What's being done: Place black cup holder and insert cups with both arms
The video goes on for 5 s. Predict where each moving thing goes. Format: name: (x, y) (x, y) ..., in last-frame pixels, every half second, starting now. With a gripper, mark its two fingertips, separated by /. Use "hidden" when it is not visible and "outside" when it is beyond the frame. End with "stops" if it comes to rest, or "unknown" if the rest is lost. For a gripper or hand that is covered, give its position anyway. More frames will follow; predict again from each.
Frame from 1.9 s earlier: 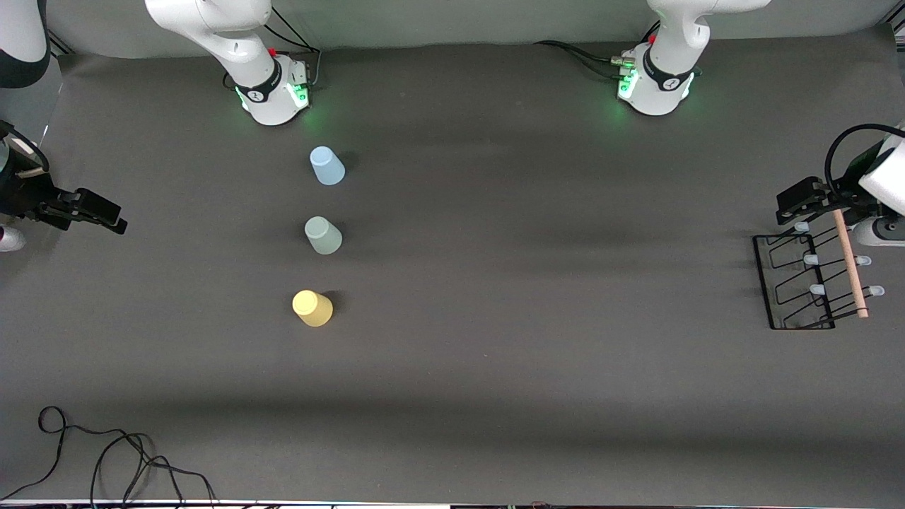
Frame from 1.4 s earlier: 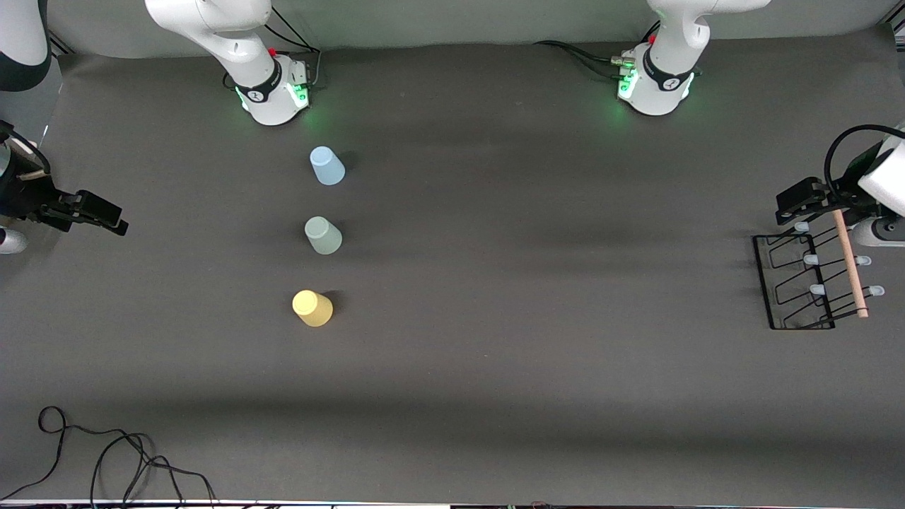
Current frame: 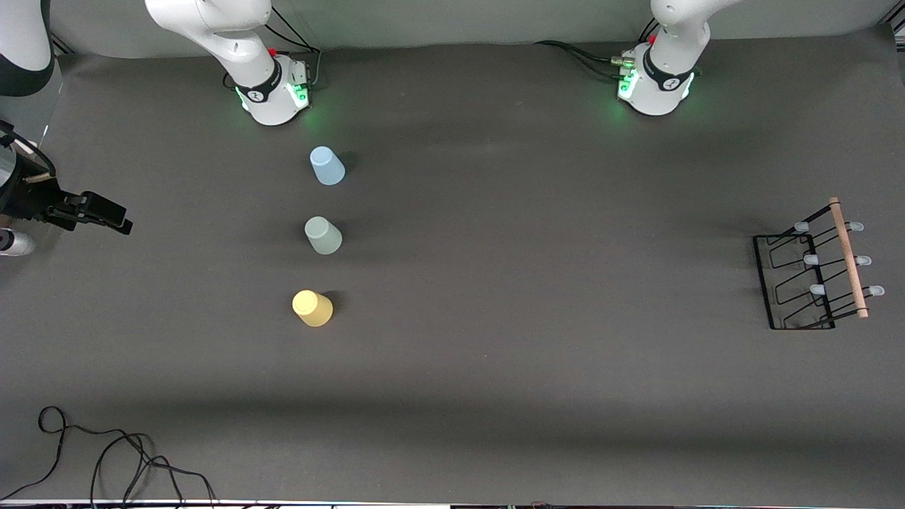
black wire cup holder with wooden handle: (814, 274) (814, 274) (814, 274) (817, 275) (823, 275) (843, 280) (797, 289) (677, 292) (586, 286) (495, 280) (471, 284)
robot's left gripper: outside (867, 232)/outside (837, 246)/(884, 249) (829, 250)/(865, 251) (841, 251)/(849, 252) (892, 246)/(901, 247) (832, 265)/(841, 266) (690, 269)/(699, 269) (547, 262)/(555, 262) (476, 248)/(484, 247) (463, 258)/(470, 257)

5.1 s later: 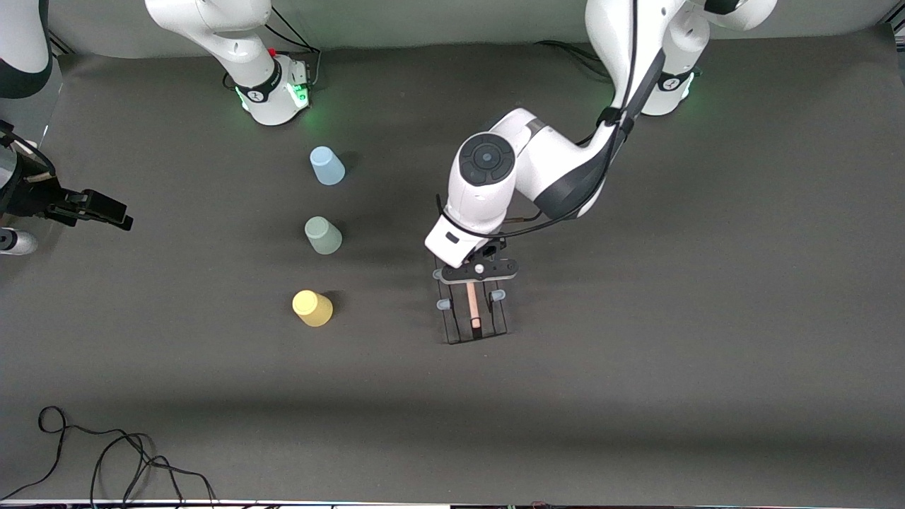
robot's left gripper: (461, 260)/(468, 259) (453, 265)/(460, 264) (451, 267)/(458, 266) (444, 270)/(463, 268) (457, 266)/(503, 261) (556, 240)/(612, 239) (692, 219)/(754, 220) (759, 206)/(820, 206) (770, 205)/(831, 204) stops
robot's right gripper: (78, 221)/(129, 225) (80, 218)/(130, 222) (97, 214)/(145, 220) (164, 211)/(211, 222) (206, 220)/(248, 232) (255, 225)/(294, 237) (276, 231)/(312, 241) (294, 237)/(328, 245) (300, 236)/(334, 244) (301, 234)/(333, 242) (302, 229)/(335, 238)

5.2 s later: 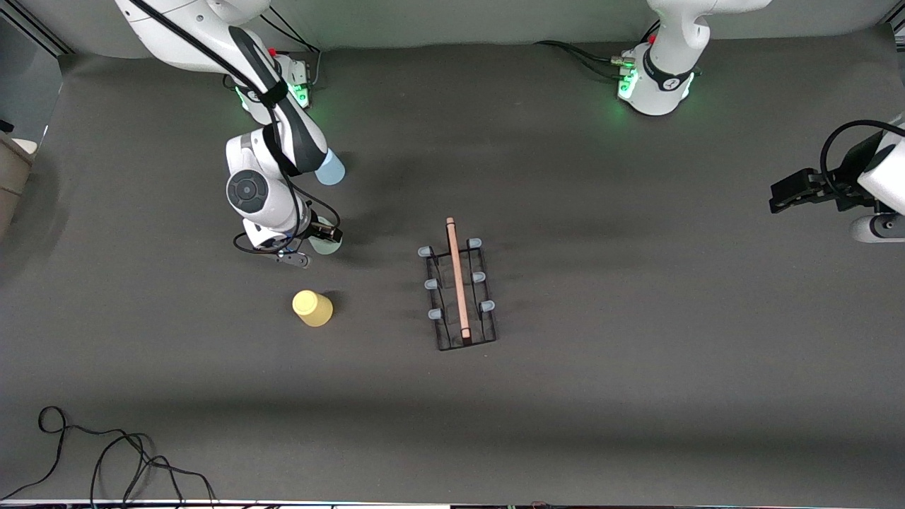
pale green cup: (322, 235) (324, 242) (325, 249) (344, 256) (408, 261) (424, 259) (431, 260) stops
robot's right gripper: (306, 230)/(334, 238) (299, 227)/(323, 234) (282, 228)/(309, 236) (329, 249)/(354, 263) (396, 251)/(419, 266) (408, 251)/(431, 266) (403, 252)/(435, 274) (358, 269)/(395, 287) (291, 303)/(330, 313) (284, 311)/(320, 317) (303, 311)/(329, 315)

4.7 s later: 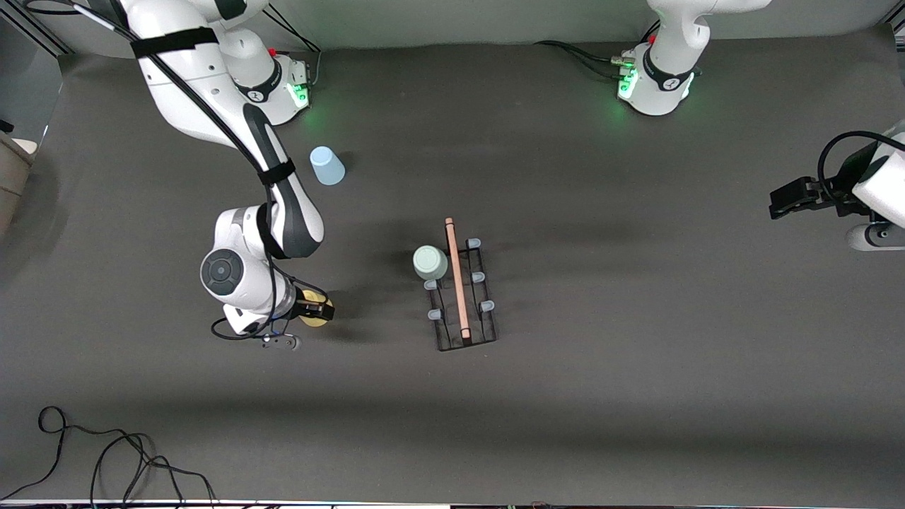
yellow cup: (312, 308) (319, 305) (309, 296) (360, 300) (403, 308) (424, 316) (437, 319) stops
robot's right gripper: (292, 311)/(326, 316) (305, 309)/(330, 312) (293, 300)/(320, 303) (334, 303)/(360, 313) (396, 314)/(420, 329) (413, 319)/(437, 333) (408, 317)/(441, 336) (360, 294)/(398, 314) (220, 254)/(265, 268) (86, 225)/(138, 233) (98, 225)/(150, 232)

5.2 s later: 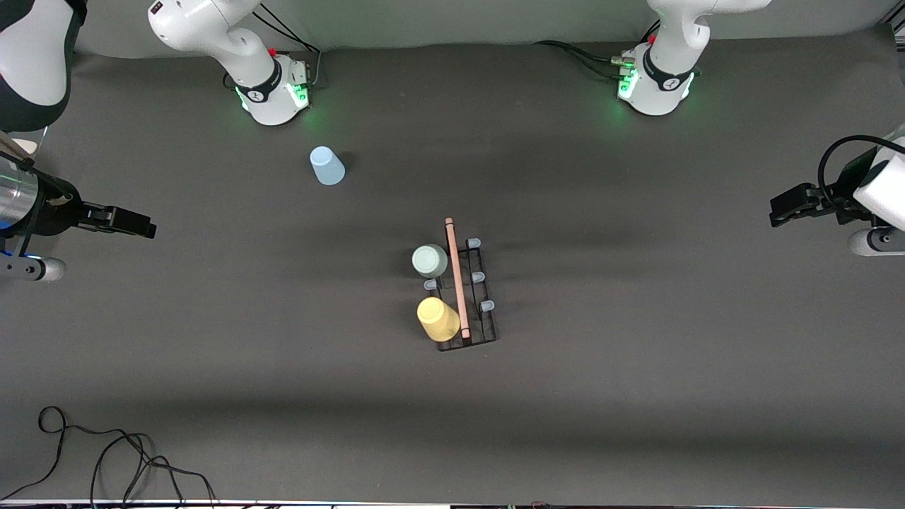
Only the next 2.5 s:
robot's right gripper: (100, 225)/(152, 232) (108, 227)/(159, 233) (100, 226)/(151, 230) (106, 217)/(155, 219) (105, 214)/(155, 217) (122, 214)/(172, 216)

